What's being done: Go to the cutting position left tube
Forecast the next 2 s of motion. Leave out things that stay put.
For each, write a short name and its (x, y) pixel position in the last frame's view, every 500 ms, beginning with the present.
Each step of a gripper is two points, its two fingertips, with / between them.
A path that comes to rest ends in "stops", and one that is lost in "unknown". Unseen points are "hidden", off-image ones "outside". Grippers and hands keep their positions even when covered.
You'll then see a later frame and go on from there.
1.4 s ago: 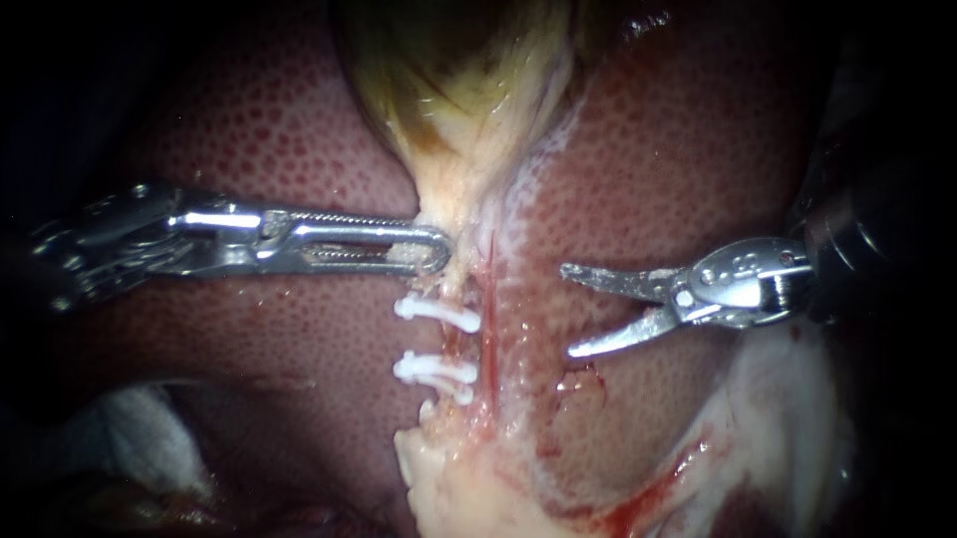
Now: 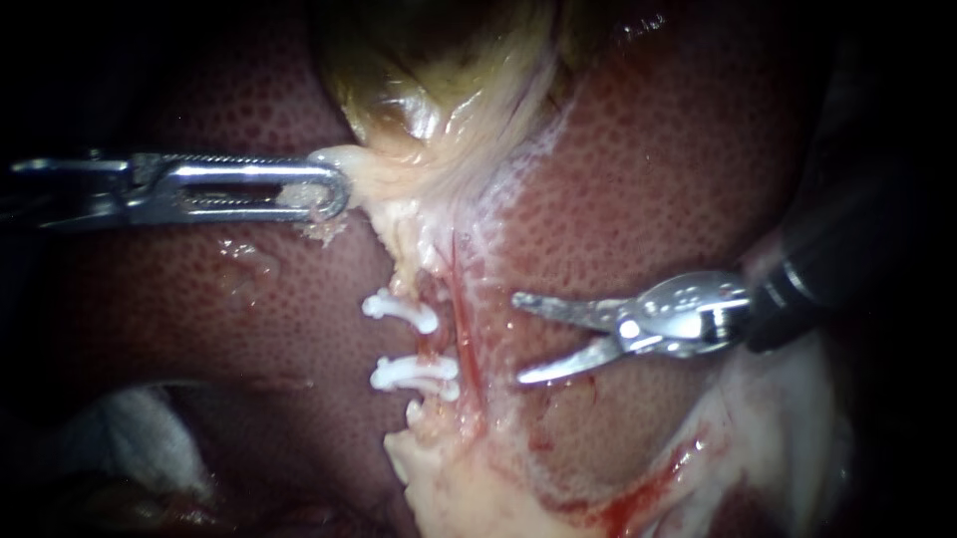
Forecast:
right gripper: (513, 300)/(519, 378) (442, 314)/(433, 383) (398, 321)/(383, 389) (368, 320)/(358, 388) (353, 318)/(347, 386)

